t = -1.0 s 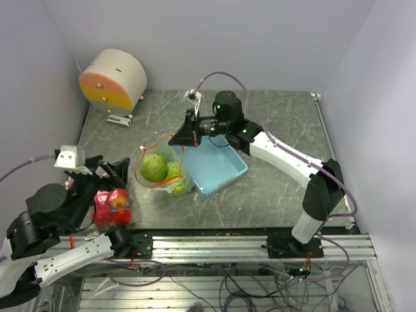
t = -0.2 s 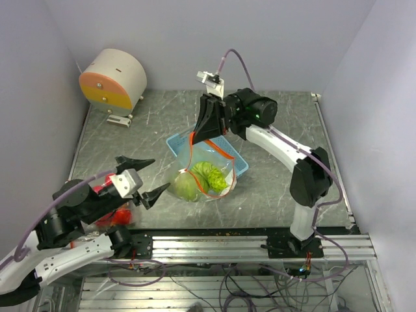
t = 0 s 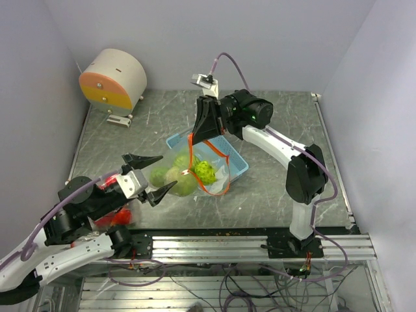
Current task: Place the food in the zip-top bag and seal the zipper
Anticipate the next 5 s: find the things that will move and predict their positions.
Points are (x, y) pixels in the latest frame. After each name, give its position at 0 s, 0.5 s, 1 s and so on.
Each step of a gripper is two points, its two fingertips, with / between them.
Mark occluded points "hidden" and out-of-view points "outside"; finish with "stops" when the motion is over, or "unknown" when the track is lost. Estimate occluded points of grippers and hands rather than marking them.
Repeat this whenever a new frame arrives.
clear zip-top bag with orange zipper: (190, 167) (192, 166) (196, 165) (208, 163) (203, 161) (172, 185) (177, 185) (178, 191) (178, 196) (179, 195) (182, 195)
pale green cabbage: (186, 164) (184, 161) (185, 158) (200, 158) (189, 162) (165, 189) (169, 189) (169, 194) (174, 198) stops
bumpy lime-green fruit: (205, 172) (204, 168) (205, 165) (219, 164) (210, 161) (190, 184) (192, 183) (193, 189) (197, 192) (197, 194) (200, 193)
round green fruit: (160, 177) (161, 175) (166, 174) (183, 175) (178, 179) (151, 213) (152, 204) (152, 209) (159, 215) (156, 214) (159, 211)
robot's left gripper: (164, 157)/(178, 180) (180, 158)/(190, 181) (186, 160)/(193, 175) (193, 158)/(198, 168) (190, 159)/(190, 160) (163, 162)/(164, 162) (174, 174)/(174, 174) (171, 178)/(172, 179) stops
robot's right gripper: (190, 143)/(189, 142) (189, 141)/(189, 141) (190, 139)/(190, 139) (191, 139)/(191, 139) (190, 136)/(190, 135) (204, 146)/(204, 138) (193, 169)/(190, 150) (178, 173)/(175, 160) (172, 183)/(168, 172) (169, 180)/(169, 179) (169, 178)/(169, 177)

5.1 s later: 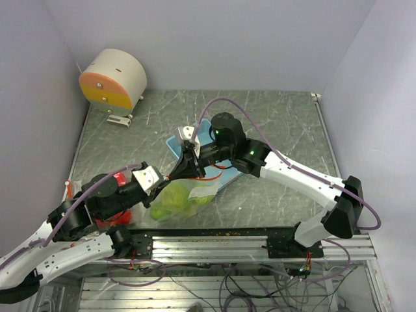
clear zip-top bag with orange zipper: (182, 194) (181, 193) (180, 192) (180, 193) (180, 194) (179, 194) (177, 194) (169, 195) (159, 193) (155, 188) (153, 186)
pale green cabbage: (174, 196) (173, 195) (172, 196) (172, 196) (172, 196) (172, 196) (169, 196) (162, 197) (151, 194) (147, 188) (150, 184)
bumpy lime-green fruit: (201, 193) (200, 192) (198, 193) (198, 192) (198, 192) (198, 192) (195, 192) (188, 191) (179, 189) (174, 183) (174, 179)
round green fruit: (160, 211) (158, 209) (155, 210) (155, 211) (156, 212) (155, 212) (153, 212) (147, 214) (136, 213) (133, 209) (139, 206)
robot's left gripper: (169, 178)/(171, 181) (168, 176)/(173, 183) (174, 179)/(174, 179) (174, 179)/(174, 179) (174, 180)/(174, 180) (174, 180)/(174, 180) (173, 181)/(173, 181) (164, 180)/(164, 180) (149, 174)/(149, 174) (144, 172)/(144, 172) (148, 147)/(148, 147)
robot's right gripper: (169, 178)/(169, 177) (170, 176)/(170, 175) (171, 176)/(170, 175) (175, 180)/(171, 165) (169, 180)/(165, 167) (168, 180)/(164, 170) (167, 176)/(166, 175) (174, 170)/(174, 169) (192, 159)/(192, 158) (199, 155)/(199, 154) (204, 143)/(217, 127)

